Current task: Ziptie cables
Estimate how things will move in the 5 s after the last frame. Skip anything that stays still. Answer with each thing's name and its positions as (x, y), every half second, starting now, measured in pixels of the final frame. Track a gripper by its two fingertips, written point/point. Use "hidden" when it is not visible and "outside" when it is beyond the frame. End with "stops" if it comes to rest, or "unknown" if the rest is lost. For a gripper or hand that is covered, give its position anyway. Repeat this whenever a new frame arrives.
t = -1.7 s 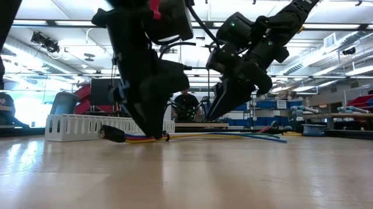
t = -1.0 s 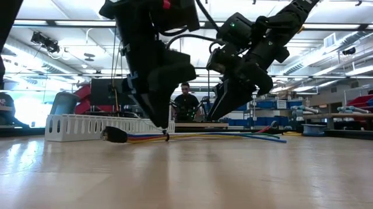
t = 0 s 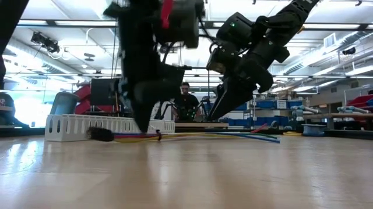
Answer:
multicolored zip-tied cable bundle: (181, 136) (181, 136) (181, 136) (182, 136) (186, 133) (192, 123) (197, 114) (200, 108) (204, 102) (196, 87) (177, 81)
robot's left gripper: (144, 131)/(144, 131) (150, 121)/(151, 122) (144, 121)/(153, 125) (129, 143)/(141, 148) (135, 147)/(137, 148) (141, 127)/(142, 127) (157, 101)/(157, 102) (156, 100)/(157, 101) (168, 89)/(169, 89) (159, 69)/(159, 69) (136, 62)/(137, 62)
robot's right gripper: (213, 116)/(209, 118) (211, 115)/(206, 116) (212, 116)/(207, 117) (213, 116)/(208, 117) (213, 116)/(208, 117) (202, 111)/(196, 107) (204, 112)/(197, 108) (198, 107)/(190, 100) (199, 113)/(192, 106) (207, 127)/(204, 123) (210, 128)/(208, 126)

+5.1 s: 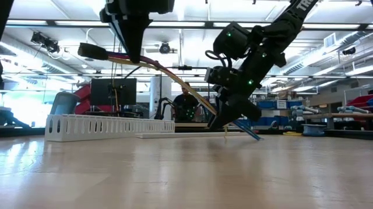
multicolored zip-tied cable bundle: (174, 80) (163, 80) (152, 92) (145, 84) (131, 94) (127, 100) (123, 106) (120, 110) (118, 112) (115, 116) (112, 126)
robot's left gripper: (135, 61)/(135, 61) (125, 66)/(125, 67) (125, 105)/(126, 105) (121, 92)/(122, 92) (107, 99)/(108, 99) (104, 104)/(105, 105) (96, 109)/(98, 109) (94, 111)/(95, 111) (100, 110)/(102, 111) (99, 111)/(101, 112) (85, 118)/(91, 119)
robot's right gripper: (210, 128)/(208, 126) (207, 124)/(207, 124) (194, 100)/(194, 100) (184, 90)/(184, 90) (161, 104)/(161, 104) (161, 110)/(161, 110) (159, 109)/(158, 107) (167, 113)/(165, 110) (176, 116)/(175, 113) (178, 117)/(177, 114) (178, 117)/(177, 114)

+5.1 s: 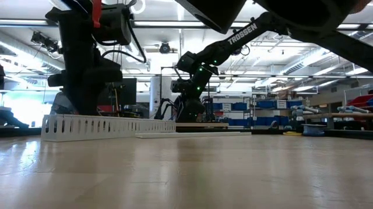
multicolored zip-tied cable bundle: (111, 128) (111, 128) (111, 128) (111, 128) (111, 128) (111, 128) (114, 128) (130, 129) (143, 130) (147, 130) (147, 130)
white slotted cable duct: (108, 128) (108, 128) (108, 128) (108, 128) (108, 128) (108, 128) (112, 128) (128, 128) (141, 128) (145, 128) (145, 128)
long flat white duct cover: (194, 135) (194, 135) (194, 135) (194, 135) (194, 135) (194, 135) (196, 135) (206, 136) (240, 138) (255, 139) (255, 139)
robot's left gripper: (86, 118)/(92, 119) (97, 107)/(103, 108) (105, 100)/(111, 101) (106, 96)/(112, 97) (109, 87)/(115, 90) (128, 112)/(132, 113) (136, 121)/(136, 121) (171, 133)/(171, 133) (192, 129)/(192, 129) (202, 87)/(202, 87) (197, 71)/(197, 71)
robot's right gripper: (178, 117)/(177, 114) (185, 100)/(185, 99) (219, 109)/(219, 109) (222, 121)/(222, 121) (264, 122)/(264, 122) (270, 122)/(270, 122) (268, 122)/(268, 122) (269, 123)/(269, 123) (270, 123)/(270, 123) (272, 123)/(272, 123) (282, 126)/(282, 126)

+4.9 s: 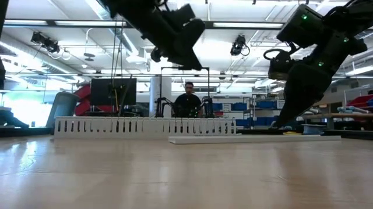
long flat white duct cover: (255, 139) (255, 139) (255, 139) (255, 139) (255, 139) (255, 139) (261, 139) (273, 129) (276, 111) (276, 105) (276, 104)
robot's left gripper: (199, 69)/(200, 69) (182, 86)/(182, 86) (178, 87)/(179, 87) (181, 90)/(185, 87) (182, 90)/(185, 86) (182, 90)/(185, 86) (181, 90)/(185, 86) (190, 77)/(192, 76) (179, 75)/(179, 82) (169, 78)/(169, 86) (174, 78)/(173, 86)
robot's right gripper: (277, 125)/(277, 125) (285, 117)/(285, 117) (266, 112)/(266, 112) (267, 123)/(267, 123) (260, 119)/(258, 119) (262, 126)/(256, 125) (255, 149)/(253, 148) (254, 125)/(254, 125) (267, 95)/(267, 95) (268, 95)/(268, 95) (266, 90)/(266, 90)

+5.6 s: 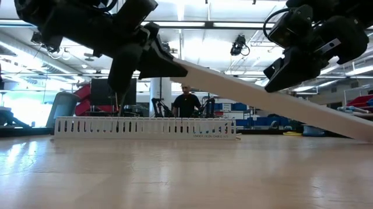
long flat white duct cover: (275, 103) (266, 107) (247, 116) (226, 127) (223, 129) (226, 129) (227, 129) (237, 132) (244, 139) stops
robot's left gripper: (187, 70)/(186, 73) (183, 82)/(183, 82) (174, 99)/(174, 99) (145, 135)/(145, 135) (148, 133)/(148, 132) (150, 131)/(152, 127) (149, 130)/(151, 126) (151, 127)/(154, 122) (145, 135)/(149, 128) (161, 118)/(164, 109) (180, 97)/(182, 95)
robot's right gripper: (267, 89)/(267, 89) (262, 88)/(258, 89) (262, 92)/(254, 91) (278, 110)/(268, 108) (277, 107)/(267, 106) (236, 104)/(231, 103) (195, 111)/(195, 111) (205, 127)/(205, 127) (207, 129)/(207, 129) (233, 108)/(233, 108) (274, 102)/(274, 102)

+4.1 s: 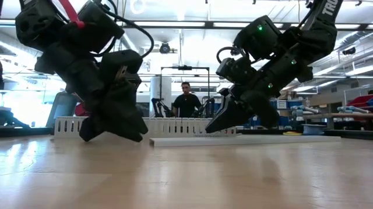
robot's left gripper: (141, 140)/(146, 132) (169, 110)/(172, 103) (185, 90)/(187, 89) (176, 102)/(177, 104) (161, 105)/(160, 105) (147, 90)/(146, 87) (148, 87)/(147, 84) (149, 85)/(149, 81) (149, 85)/(149, 81) (151, 85)/(151, 83) (168, 97)/(169, 95)
robot's right gripper: (207, 129)/(207, 129) (245, 102)/(245, 102) (268, 103)/(268, 103) (216, 126)/(216, 126) (195, 107)/(195, 107) (193, 107)/(191, 108) (172, 117)/(165, 120) (185, 139)/(172, 136) (190, 144)/(178, 141) (194, 148)/(184, 146) (194, 147)/(187, 148)

